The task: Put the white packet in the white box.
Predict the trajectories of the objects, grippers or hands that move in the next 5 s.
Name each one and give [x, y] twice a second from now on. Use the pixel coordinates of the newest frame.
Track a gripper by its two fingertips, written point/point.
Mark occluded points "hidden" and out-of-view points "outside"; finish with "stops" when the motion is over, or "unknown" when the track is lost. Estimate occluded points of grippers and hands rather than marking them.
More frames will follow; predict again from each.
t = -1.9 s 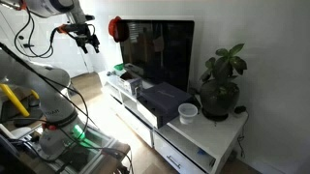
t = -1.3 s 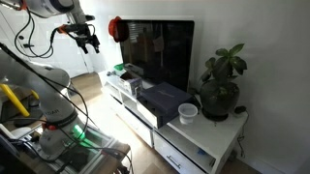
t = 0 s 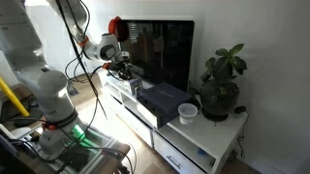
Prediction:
white packet: [138, 92] [138, 92] [138, 92] [138, 92] [138, 92] [138, 92] [137, 92] [136, 90] [131, 86] [127, 79] [125, 76]
gripper: [129, 80]/[121, 77] [131, 80]/[123, 78] [135, 83]/[128, 80] [137, 85]/[130, 83] [139, 86]/[132, 84] [140, 86]/[135, 85] [140, 87]/[138, 87] [138, 87]/[137, 86] [133, 82]/[131, 82] [127, 74]/[125, 74] [125, 72]/[123, 72]

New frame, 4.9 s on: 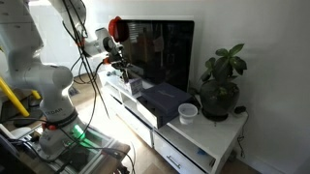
white packet: [125, 76] [123, 73] [118, 72] [120, 74] [121, 75] [123, 76] [124, 77] [125, 78] [125, 78] hidden hidden
gripper: [125, 72]/[123, 72] [123, 68]/[121, 69] [116, 67]/[114, 68] [118, 68]/[117, 70] [121, 69]/[120, 70] [123, 71]/[122, 72] [126, 73]/[124, 74] [127, 74]/[125, 75] [128, 75]/[126, 75] [129, 71]/[123, 71] [126, 68]/[119, 68]

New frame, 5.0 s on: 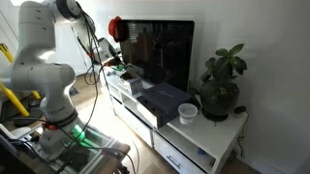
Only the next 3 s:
gripper: [126, 68]/[119, 68] [122, 67]/[114, 68] [117, 71]/[108, 72] [119, 73]/[110, 75] [117, 64]/[108, 67] [119, 53]/[109, 56] [117, 50]/[107, 53]

